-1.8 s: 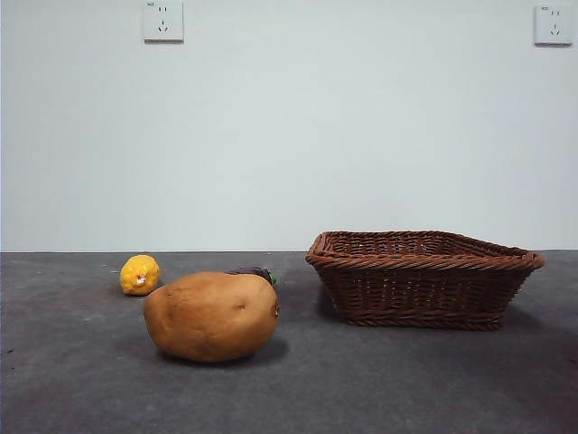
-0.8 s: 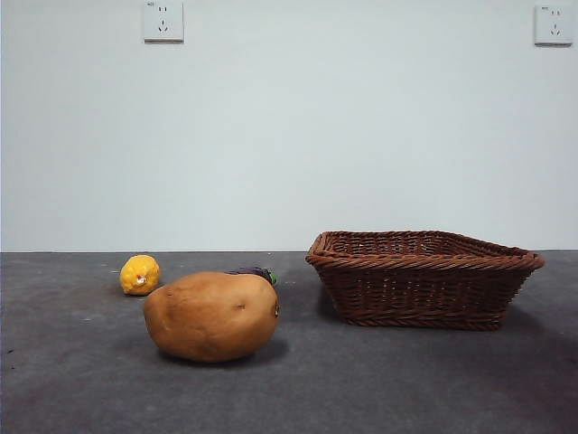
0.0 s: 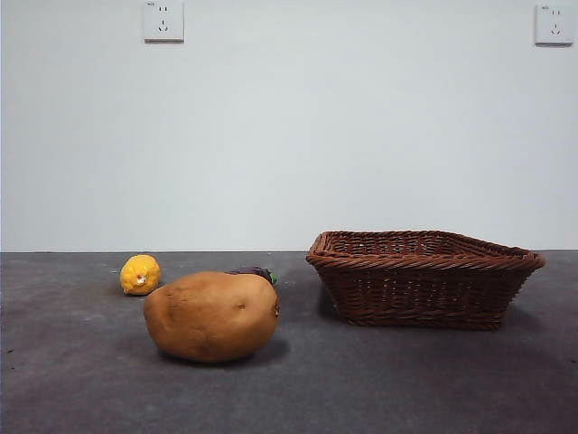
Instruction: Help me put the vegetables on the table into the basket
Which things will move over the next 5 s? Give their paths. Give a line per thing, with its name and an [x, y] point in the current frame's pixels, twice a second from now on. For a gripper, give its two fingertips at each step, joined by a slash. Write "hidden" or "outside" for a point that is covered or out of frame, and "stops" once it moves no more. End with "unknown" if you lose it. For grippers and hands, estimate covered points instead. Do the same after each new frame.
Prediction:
brown wicker basket: [424, 278] [424, 278] [424, 278] [424, 278] [424, 278] [424, 278] [426, 277] [448, 245] [470, 163] [472, 148] [474, 137]
left gripper: outside outside [60, 112]/[60, 114] [84, 180]/[84, 182] [105, 205]/[105, 207] [114, 212]/[114, 215] [90, 144]/[91, 146] [57, 204]/[121, 194] [73, 250]/[147, 239] [93, 266]/[162, 260] [115, 278]/[162, 279]
right gripper: outside outside outside [516, 150]/[542, 170] [470, 201]/[533, 222] [452, 255]/[520, 270] [477, 259]/[488, 258] [488, 216]/[499, 215] [517, 129]/[528, 128] [526, 119]/[537, 119] [533, 111]/[544, 111]

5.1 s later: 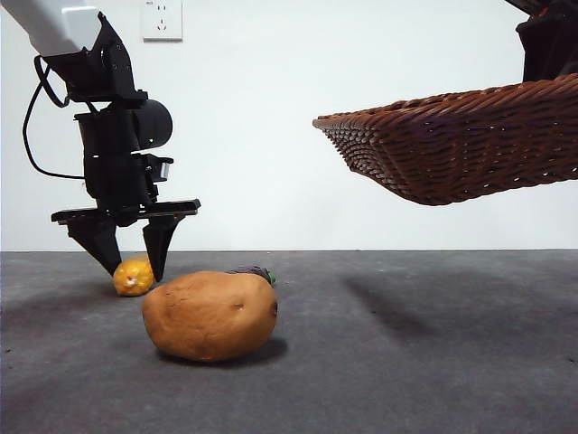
brown wicker basket: [474, 137] [476, 144] [492, 182] [464, 172] [454, 179] [459, 190] [459, 192] [459, 192] [459, 192] [455, 190] [438, 176]
yellow corn cob: [135, 276] [171, 216] [298, 100] hidden [368, 194] [368, 195] [368, 195] [368, 195] [368, 195] [365, 194] hidden
large brown potato: [210, 316] [210, 316] [210, 316] [210, 316] [210, 316] [210, 316] [210, 316] [208, 317] [209, 317] [221, 179] [346, 120]
left gripper: [118, 278]/[158, 280] [154, 218]/[191, 220] [274, 104]/[322, 96] [277, 134]/[346, 111] [227, 121]/[304, 100] [149, 113]/[171, 114] [175, 187]/[183, 198] [199, 278]/[207, 297] [207, 314]/[213, 333] [202, 184]/[240, 184] [303, 147]/[380, 114]
right gripper: [534, 110]/[545, 110] [534, 115]/[545, 114] [547, 143]/[558, 141] [509, 135]/[520, 132] [496, 142]/[508, 138] [501, 151]/[512, 147] [499, 153]/[511, 148] [496, 153]/[508, 149] [496, 154]/[508, 149] [494, 152]/[506, 148] [478, 139]/[489, 135]

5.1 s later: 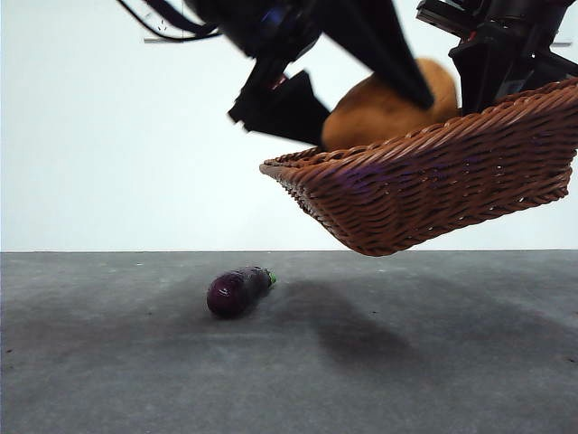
brown wicker basket: [432, 172] [438, 176] [461, 179] [494, 164] [500, 161] [489, 172] [410, 163] [428, 183] [440, 253] [442, 273] [444, 277]
yellow corn cob: hidden hidden [372, 188] hidden hidden hidden hidden hidden hidden [369, 257] [371, 258]
large brown potato: [390, 113] [392, 169] [428, 174] [457, 160] [462, 156] [457, 170] [366, 159] [378, 181] [394, 244] [405, 268] [410, 272]
purple eggplant: [239, 290] [239, 290] [239, 290] [239, 290] [234, 290] [281, 96] [358, 108] hidden hidden hidden hidden
left gripper: [341, 147]/[429, 105] [355, 148]/[457, 82] [199, 117]/[275, 94] [193, 264]/[265, 260] [207, 290]/[241, 302] [242, 100]/[287, 102] [326, 126]/[378, 111] [275, 89]/[358, 21] outside outside outside
right gripper: [471, 135]/[483, 131] [477, 138]/[488, 134] [509, 141]/[520, 137] [560, 130]/[568, 128] [569, 128]/[576, 126] [551, 140]/[562, 137] [450, 124]/[461, 122] [467, 143]/[479, 139] [480, 219]/[490, 217] [477, 248]/[496, 249] [477, 212]/[530, 227]

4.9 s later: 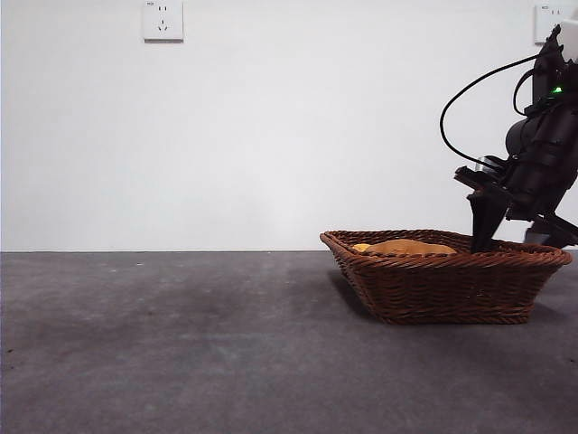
right gripper: [475, 254]/[517, 263] [482, 109]/[562, 140] outside outside outside outside outside outside outside outside outside

